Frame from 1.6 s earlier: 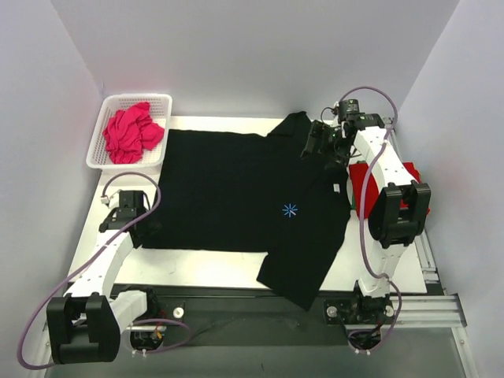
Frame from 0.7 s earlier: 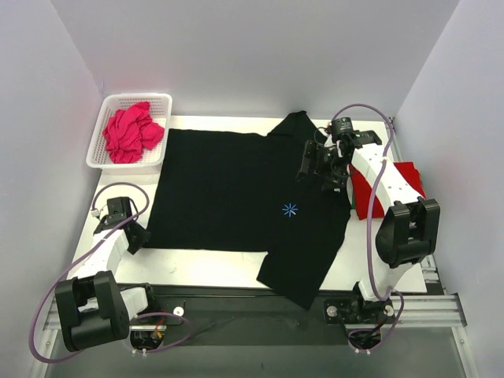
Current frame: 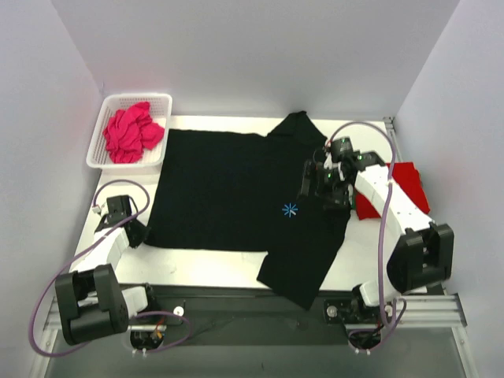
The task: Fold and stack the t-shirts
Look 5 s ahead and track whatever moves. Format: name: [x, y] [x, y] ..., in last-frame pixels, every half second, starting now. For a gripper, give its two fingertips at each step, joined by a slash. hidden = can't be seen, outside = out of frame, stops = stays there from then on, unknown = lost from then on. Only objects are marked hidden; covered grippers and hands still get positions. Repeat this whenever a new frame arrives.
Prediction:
robot's left gripper: [146, 238]/[146, 238] [149, 243]/[149, 243] [150, 244]/[150, 244] [151, 245]/[151, 244] [152, 245]/[152, 244] [155, 240]/[155, 240] [150, 240]/[150, 240] [144, 242]/[144, 241] [150, 232]/[151, 232] [152, 206]/[152, 206] [151, 195]/[152, 195]
robot's right gripper: [298, 201]/[322, 208] [303, 261]/[325, 262] [303, 304]/[318, 303] [301, 311]/[310, 311] [307, 310]/[307, 310] [313, 304]/[313, 304] [322, 307]/[322, 307] [322, 297]/[322, 297] [319, 252]/[319, 252] [319, 212]/[319, 212] [323, 182]/[323, 182]

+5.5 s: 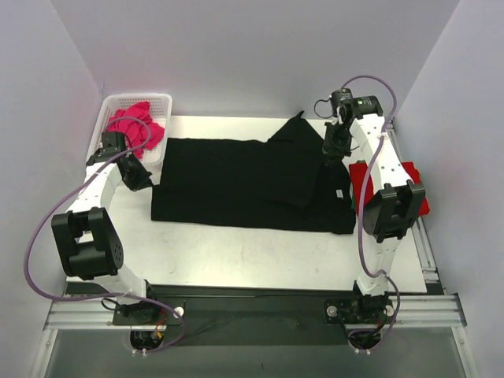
black t-shirt: [255, 181] [255, 180] [255, 178] [255, 178] [255, 178] [254, 178] [251, 181] [247, 198] [243, 206] stops
robot's left gripper: [151, 185]/[152, 185] [154, 180]/[154, 180] [155, 179]/[156, 179] [155, 176]/[170, 166] [183, 201]/[198, 191] [182, 206]/[196, 195] [175, 211]/[188, 198] [165, 230]/[179, 216] [161, 241]/[177, 227] [166, 238]/[183, 225] [165, 239]/[183, 227]
robot's right gripper: [327, 164]/[327, 164] [325, 160]/[325, 160] [327, 157]/[327, 157] [310, 150]/[332, 159] [311, 189]/[332, 198] [309, 207]/[331, 216] [312, 220]/[334, 227] [314, 244]/[337, 252] [298, 230]/[322, 235] [285, 229]/[299, 230] [282, 224]/[284, 224]

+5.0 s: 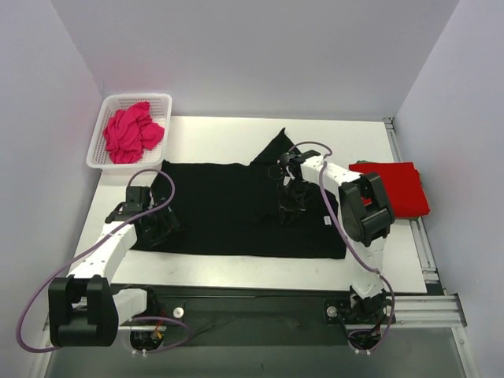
robot's right gripper: [282, 224]/[286, 224] [268, 211]/[269, 211] [259, 198]/[262, 198] [257, 190]/[269, 192] [258, 198]/[268, 199] [259, 198]/[264, 198] [261, 194]/[262, 194] [262, 200]/[266, 200] [260, 200]/[266, 199] [260, 201]/[267, 201] [265, 202]/[265, 202]

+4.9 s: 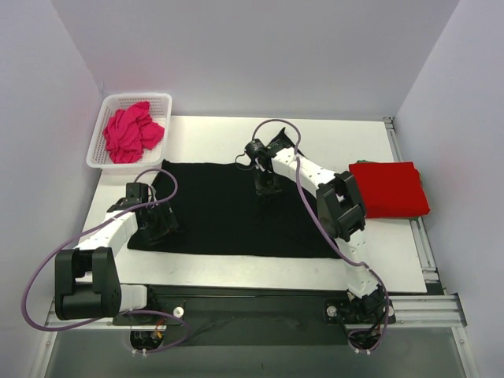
black t-shirt: [243, 206] [243, 206] [243, 206] [243, 206] [243, 206] [243, 206] [244, 206] [248, 211] [251, 227] [253, 232] [253, 232]
robot's left gripper: [165, 241]/[183, 230] [165, 240]/[183, 230] [165, 240]/[183, 230] [165, 240]/[183, 230] [165, 240]/[183, 230] [164, 228]/[183, 219] [184, 225]/[201, 215] [186, 232]/[202, 220] [188, 251]/[202, 238] [182, 236]/[200, 222] [154, 212]/[172, 197]
robot's right gripper: [265, 202]/[266, 202] [266, 199]/[266, 199] [263, 198]/[263, 198] [260, 195]/[260, 195] [251, 192]/[264, 196] [267, 181]/[290, 187] [284, 215]/[306, 221] [290, 222]/[310, 232] [296, 239]/[317, 250] [299, 227]/[322, 237] [291, 171]/[311, 180]

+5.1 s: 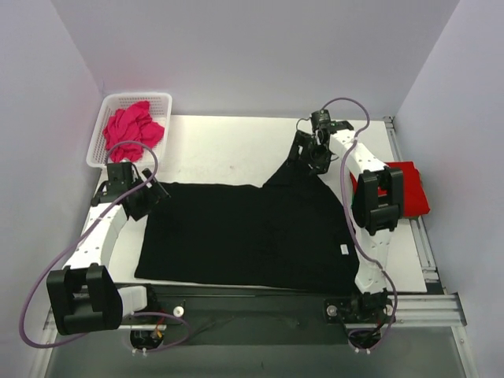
robot's left gripper: [150, 211]/[169, 196] [150, 214]/[169, 198] [150, 215]/[168, 200] [149, 217]/[167, 201] [148, 216]/[167, 202] [147, 214]/[166, 200] [146, 196]/[156, 190] [148, 188]/[160, 183] [153, 185]/[162, 181] stops
robot's right gripper: [290, 166]/[309, 174] [291, 153]/[305, 161] [288, 151]/[298, 156] [286, 152]/[293, 156] [289, 152]/[295, 155] [294, 155]/[294, 155] [298, 161]/[298, 161] [299, 165]/[299, 165] stops

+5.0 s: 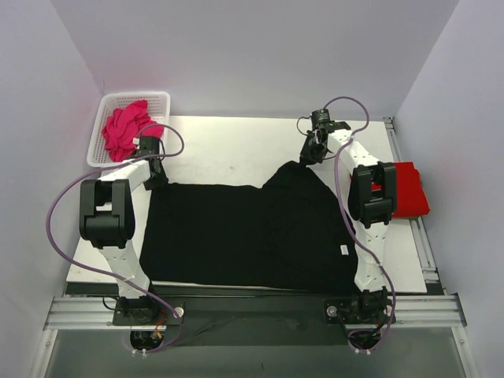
black t-shirt: [253, 232] [253, 233] [252, 234] [252, 235] [249, 240] [247, 244] [247, 246] [247, 246] [247, 245] [247, 243] [247, 241]
robot's left gripper: [153, 188]/[162, 185] [157, 178]/[171, 176] [163, 174]/[177, 172] [159, 188]/[174, 185] [154, 196]/[170, 190] [155, 206]/[170, 197] [173, 191]/[188, 184] [173, 183]/[188, 177] [170, 190]/[183, 185] [176, 186]/[178, 186] [172, 177]/[172, 177]
robot's right gripper: [301, 164]/[301, 164] [302, 164]/[302, 164] [308, 163]/[308, 163] [316, 179]/[316, 179] [318, 209]/[318, 209] [324, 240]/[324, 240] [328, 256]/[328, 256] [327, 255]/[327, 255] [327, 255]/[327, 255] [328, 253]/[328, 253] [327, 219]/[327, 219]

